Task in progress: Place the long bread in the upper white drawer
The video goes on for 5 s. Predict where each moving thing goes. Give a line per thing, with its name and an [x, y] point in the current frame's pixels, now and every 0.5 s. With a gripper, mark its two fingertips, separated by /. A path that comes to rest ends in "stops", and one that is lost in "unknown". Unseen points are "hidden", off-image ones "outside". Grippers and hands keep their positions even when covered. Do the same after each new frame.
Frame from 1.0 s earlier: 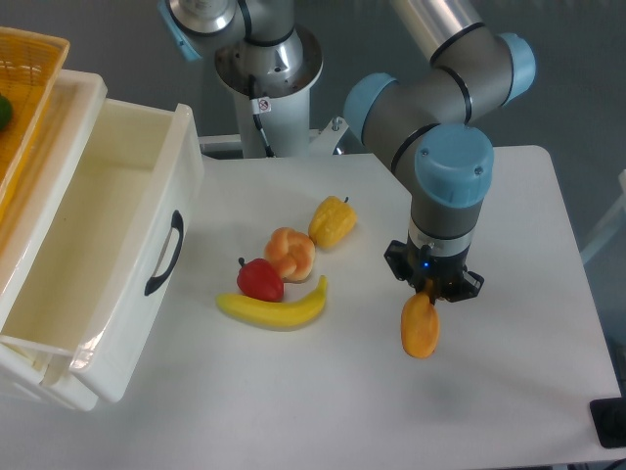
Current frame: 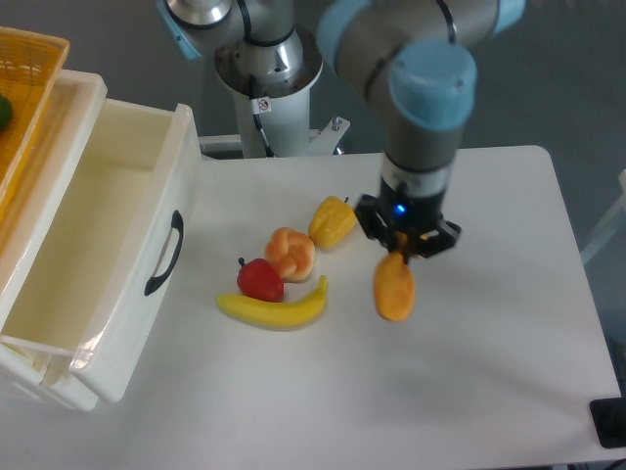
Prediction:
long orange bread: [404, 245] [314, 205] [207, 182] [138, 196] [95, 220] [84, 220] [88, 241] [96, 276] [105, 270] stops
gripper: [410, 263]/[408, 262] [316, 219]/[314, 219] [206, 196]/[204, 196] [130, 213]/[127, 212] [92, 247]/[89, 246] [79, 246]/[73, 242] [96, 253]/[61, 233] [108, 258]/[51, 225] [145, 258]/[83, 228] [290, 265]/[225, 245] [378, 271]/[321, 253]

